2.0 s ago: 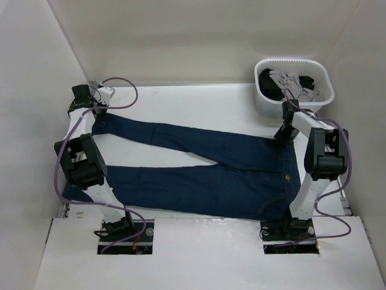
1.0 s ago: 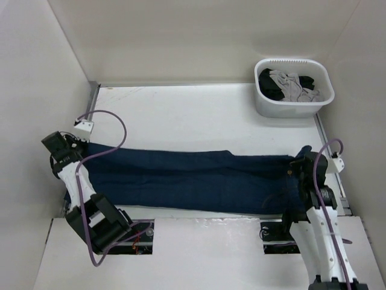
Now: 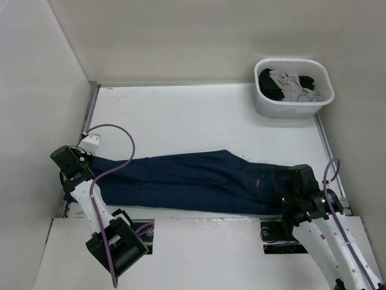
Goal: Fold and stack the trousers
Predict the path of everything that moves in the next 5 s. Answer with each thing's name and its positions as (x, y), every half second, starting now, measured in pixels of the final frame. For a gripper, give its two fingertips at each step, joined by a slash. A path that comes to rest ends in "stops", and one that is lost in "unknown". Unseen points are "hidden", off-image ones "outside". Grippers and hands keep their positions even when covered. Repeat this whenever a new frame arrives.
dark blue jeans: (191, 183) (191, 183) (191, 182) (192, 182) (193, 181) (195, 173) (198, 154) (200, 137) stops
robot's left gripper: (78, 160)/(80, 161) (81, 156)/(83, 157) (101, 165)/(102, 167) (76, 178)/(84, 191) (115, 168)/(116, 181) (128, 151)/(127, 163) (135, 118)/(138, 131) (104, 140)/(113, 151) (101, 143)/(104, 146) (98, 141)/(100, 143) (99, 141)/(100, 143)
robot's right gripper: (277, 174)/(279, 196) (271, 191)/(272, 196) (270, 169)/(272, 190) (272, 171)/(278, 192) (259, 178)/(269, 197) (261, 159)/(267, 178) (269, 123)/(279, 140) (278, 147)/(282, 166) (279, 139)/(285, 157) (281, 138)/(288, 157) (282, 141)/(290, 158)

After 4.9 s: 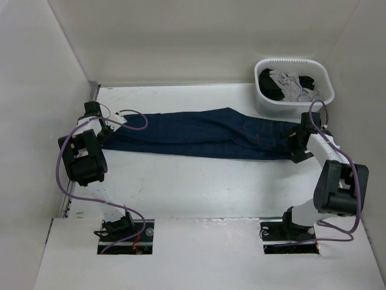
dark blue jeans: (201, 135) (201, 134) (201, 135) (201, 135) (201, 135) (201, 138) (199, 145) (199, 147) (200, 145) stops
robot's left gripper: (99, 141)/(100, 143) (98, 141)/(99, 142) (98, 141)/(99, 142) (97, 141)/(98, 142) (94, 139)/(95, 139) (86, 121)/(87, 122) (83, 155)/(86, 158) (68, 139)/(77, 149) (68, 139)/(78, 146) (95, 134)/(103, 138) (97, 141)/(103, 144)
robot's right gripper: (283, 139)/(291, 157) (282, 138)/(290, 153) (283, 135)/(289, 151) (284, 143)/(288, 154) (287, 148)/(287, 148) (294, 141)/(294, 141) (284, 160)/(289, 170) (280, 157)/(284, 176) (286, 158)/(286, 160) (293, 158)/(293, 158) (297, 161)/(297, 161)

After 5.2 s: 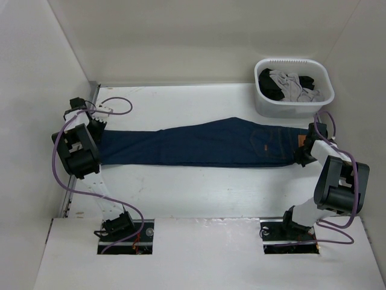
dark blue jeans: (202, 145) (201, 145) (203, 146) (206, 149) (206, 149) (197, 150) (190, 150) (175, 150) (180, 148) (183, 147) (177, 151)
robot's left gripper: (98, 141)/(100, 142) (95, 130)/(97, 131) (93, 132)/(99, 136) (92, 134)/(103, 141) (96, 136)/(107, 141) stops
robot's right gripper: (297, 161)/(297, 161) (297, 161)/(297, 161) (298, 161)/(298, 161) (305, 156)/(305, 156) (306, 157)/(306, 157) (282, 138)/(282, 138) (262, 127)/(262, 127) (183, 139)/(183, 139) (205, 131)/(205, 131) (204, 120)/(204, 120) (166, 159)/(177, 149)

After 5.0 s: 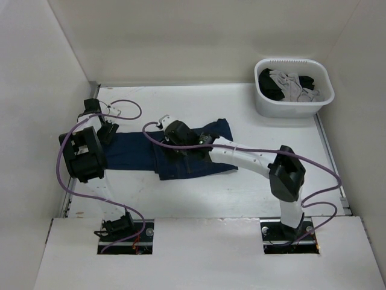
dark blue jeans: (177, 151) (176, 151) (182, 151) (221, 146) (240, 140) (226, 147) (224, 149) (222, 151) (211, 156) stops
robot's left gripper: (95, 138)/(107, 144) (96, 130)/(109, 137) (106, 133)/(118, 140) (114, 137)/(126, 144) (114, 139)/(125, 146) (110, 142)/(122, 148) (164, 140)/(174, 146) (183, 162)/(190, 167) (163, 164)/(171, 170) (128, 134)/(142, 137) (58, 124)/(78, 118)
robot's right gripper: (166, 157)/(177, 148) (223, 128)/(239, 132) (225, 149)/(225, 149) (265, 117)/(265, 117) (222, 123)/(222, 123) (176, 146)/(189, 143) (247, 143)/(265, 152) (252, 165)/(252, 165) (236, 172)/(242, 176) (285, 141)/(305, 152) (306, 128)/(328, 141)

